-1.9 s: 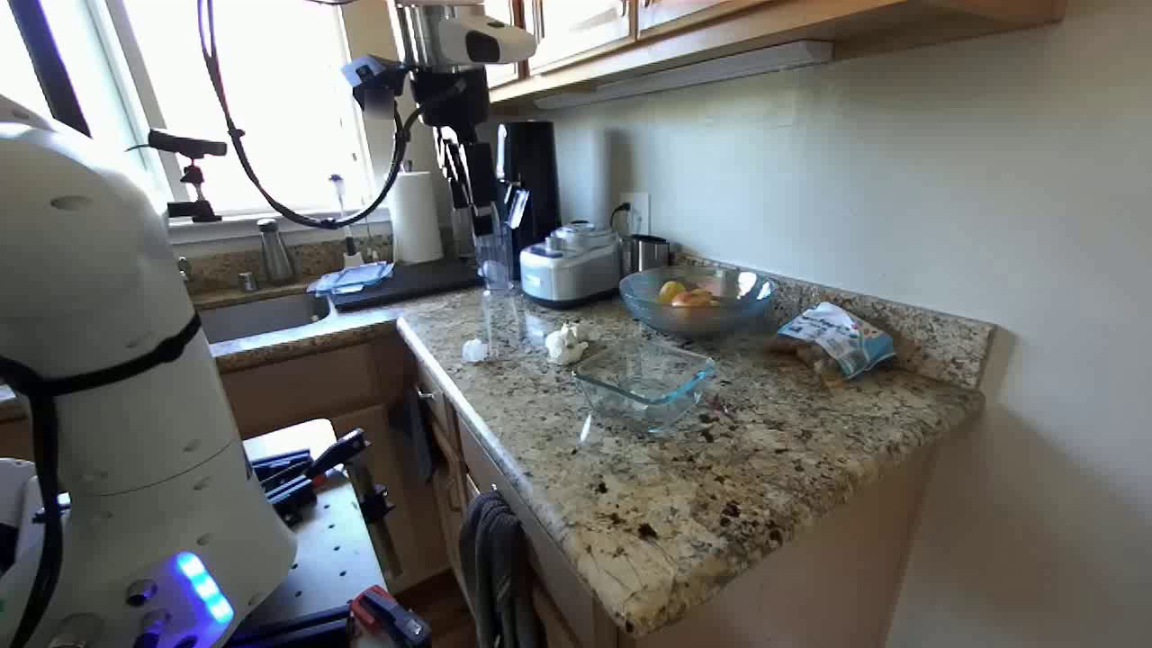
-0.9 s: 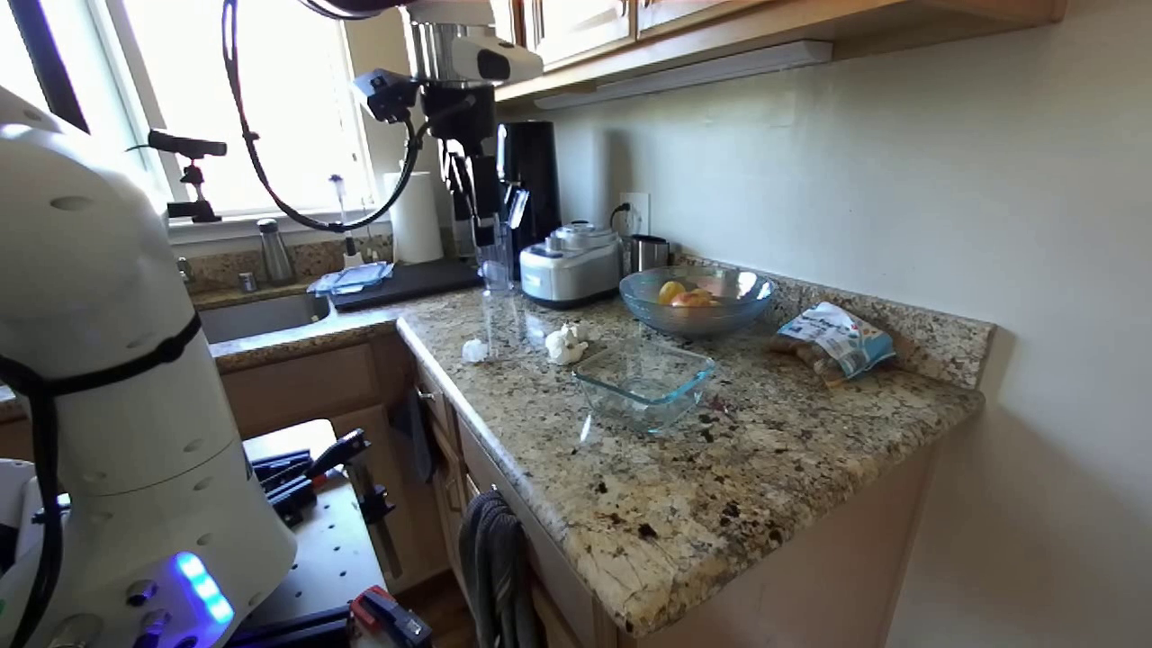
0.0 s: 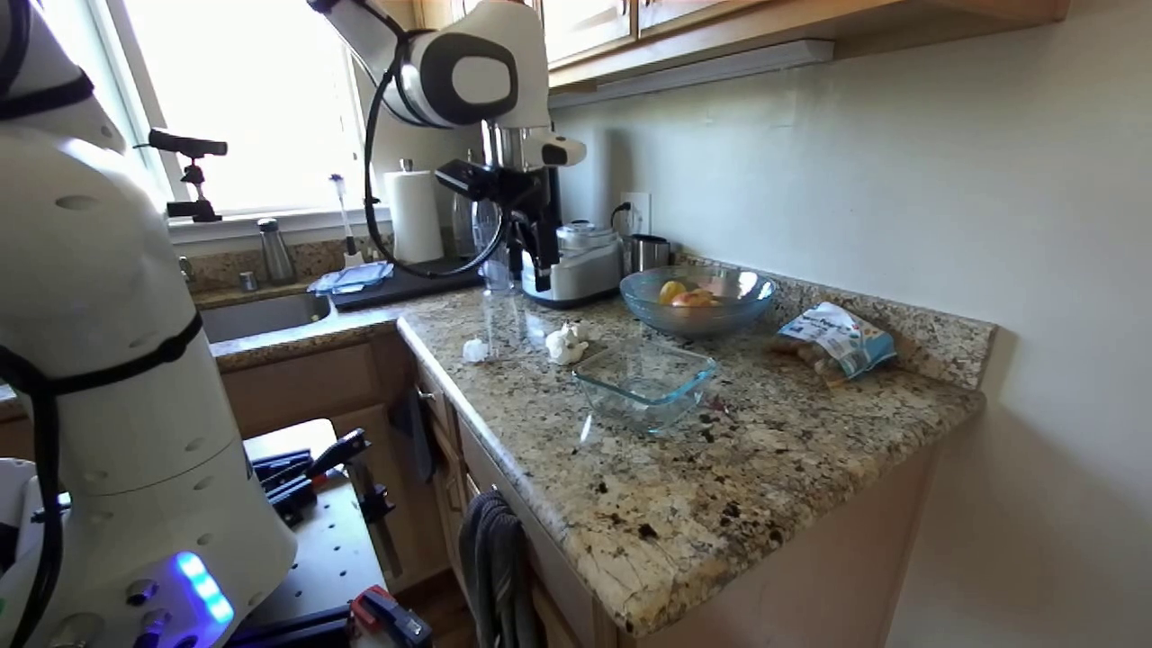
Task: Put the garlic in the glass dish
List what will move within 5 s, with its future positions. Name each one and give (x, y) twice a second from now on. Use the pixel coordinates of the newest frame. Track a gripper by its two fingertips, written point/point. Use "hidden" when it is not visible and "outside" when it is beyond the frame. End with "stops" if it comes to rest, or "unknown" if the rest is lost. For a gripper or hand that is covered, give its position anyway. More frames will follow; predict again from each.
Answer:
white garlic bulb: (562, 340) (562, 340) (562, 340) (562, 340) (562, 340) (562, 340) (564, 336) (571, 312) (602, 299) (631, 326) (633, 353)
gripper: (544, 289)/(519, 271) (553, 301)/(526, 285) (555, 310)/(521, 299) (573, 319)/(531, 317) (587, 326)/(543, 327) (590, 342)/(546, 343) (584, 345)/(554, 346) (585, 319)/(556, 317) (621, 298)/(593, 296) (665, 334)/(640, 328) (654, 374)/(634, 364)

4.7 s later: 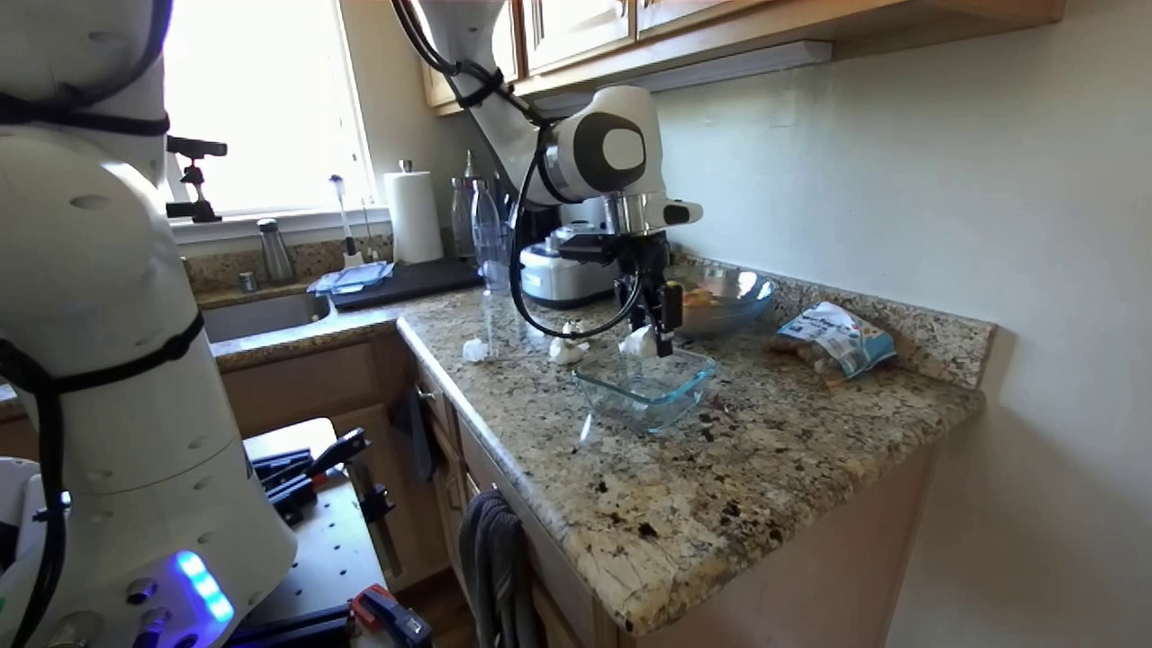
white garlic bulb: (639, 344) (627, 361) (615, 379) (607, 391) stops
white garlic bulb: (565, 351) (565, 351) (565, 351) (565, 351) (565, 351) (565, 351) (564, 351) (565, 350) (588, 340) (611, 330) (628, 331)
gripper: (665, 354)/(643, 346) (646, 387)/(628, 376) (644, 351)/(618, 338) (600, 307)/(574, 296) (573, 328)/(548, 314) (578, 354)/(554, 339) (579, 363)/(564, 353) (577, 362)/(568, 355) (582, 322)/(572, 317) (631, 303)/(623, 299) (645, 348)/(640, 343)

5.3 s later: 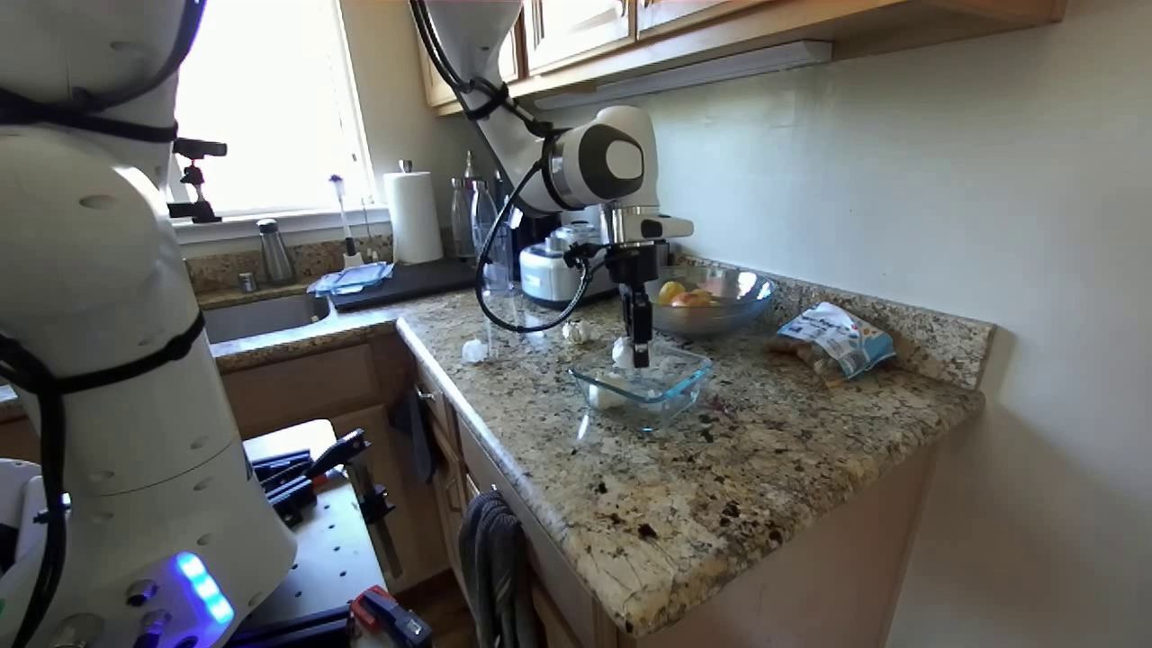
white garlic bulb: (626, 353) (626, 375) stops
streaked garlic bulb: (574, 333) (574, 333) (574, 333) (574, 333) (574, 333) (574, 333) (577, 332) (576, 323) (599, 295) (615, 310) (625, 344)
gripper: (642, 365)/(639, 359) (636, 332)/(626, 321) (593, 301)/(579, 287) (580, 316)/(561, 302) (585, 326)/(566, 311) (589, 336)/(570, 322) (592, 345)/(577, 335) (588, 337)/(578, 330) (606, 304)/(595, 298) (647, 316)/(639, 309) (638, 358)/(634, 351)

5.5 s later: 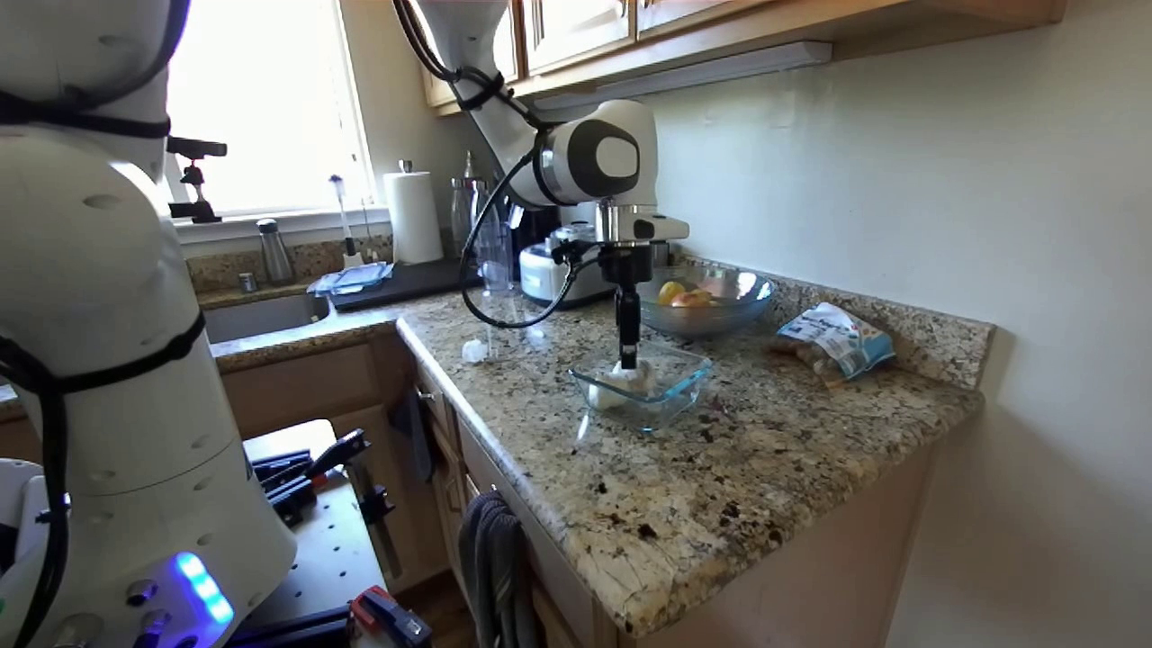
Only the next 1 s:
streaked garlic bulb: (635, 374) (652, 383) (634, 403)
gripper: (631, 367)/(628, 356) (595, 322)/(586, 307) (555, 290)/(537, 275)

